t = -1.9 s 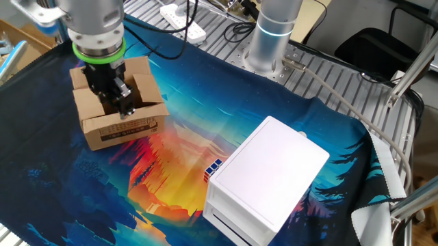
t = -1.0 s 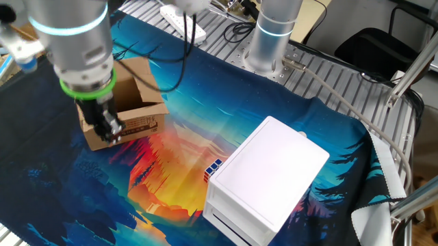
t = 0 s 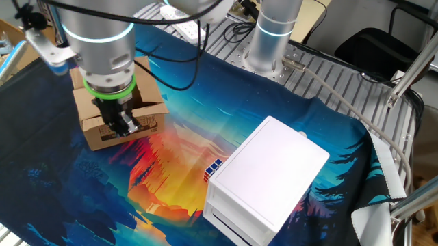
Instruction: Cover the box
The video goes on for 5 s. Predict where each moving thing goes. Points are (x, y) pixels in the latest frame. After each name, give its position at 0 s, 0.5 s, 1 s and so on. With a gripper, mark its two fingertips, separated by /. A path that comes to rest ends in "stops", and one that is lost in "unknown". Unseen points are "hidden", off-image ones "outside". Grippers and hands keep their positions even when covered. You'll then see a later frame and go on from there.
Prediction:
gripper: (120, 135)/(120, 135) (118, 122)/(118, 122) (113, 118)/(113, 118) (110, 120)/(110, 120) (108, 126)/(108, 126) (112, 134)/(112, 134) (114, 130)/(114, 130) (112, 120)/(112, 120) (113, 116)/(113, 116) (109, 112)/(109, 112) (103, 108)/(103, 108)

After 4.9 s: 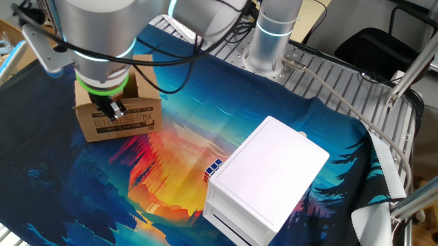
gripper: (104, 109)/(104, 109) (104, 102)/(104, 102) (101, 103)/(101, 103) (100, 104)/(100, 104) (100, 104)/(100, 104) (99, 105)/(99, 105) (100, 104)/(100, 104) (99, 105)/(99, 105) (102, 93)/(102, 93) (108, 86)/(108, 86) (102, 97)/(102, 97)

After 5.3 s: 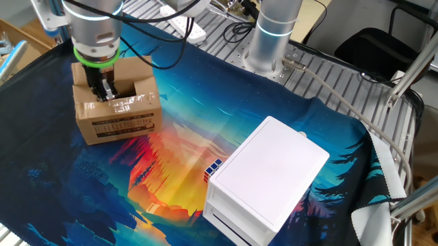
gripper: (103, 100)/(103, 100) (102, 105)/(102, 105) (101, 105)/(101, 105) (102, 92)/(102, 92) (97, 79)/(97, 79) (98, 70)/(95, 65) (96, 69)/(91, 62) (95, 68)/(89, 60) (95, 66)/(92, 61) (95, 68)/(92, 63) (89, 60)/(86, 56)

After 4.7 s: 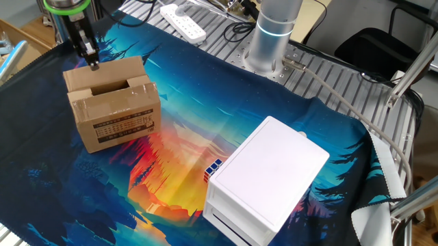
gripper: (95, 66)/(92, 61) (84, 55)/(80, 51) (85, 56)/(81, 52) (87, 60)/(84, 56) (97, 61)/(94, 57) (98, 65)/(95, 60) (95, 66)/(93, 62) (103, 70)/(101, 65) (97, 73)/(95, 68) (93, 72)/(92, 67) (89, 80)/(89, 75)

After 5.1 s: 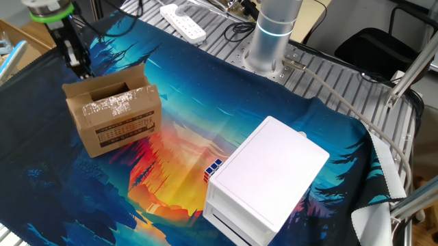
gripper: (92, 82)/(91, 77) (91, 86)/(91, 82) (92, 86)/(91, 81) (92, 87)/(89, 79) (94, 87)/(89, 79) (111, 93)/(108, 89) (116, 96)/(114, 91) (110, 86)/(106, 78) (109, 87)/(103, 77) (109, 91)/(102, 75) (112, 99)/(104, 78)

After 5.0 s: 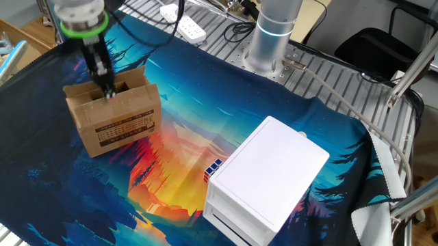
gripper: (112, 103)/(104, 82) (114, 109)/(106, 88) (112, 110)/(107, 96) (113, 108)/(108, 98) (115, 109)/(106, 94) (114, 108)/(106, 98) stops

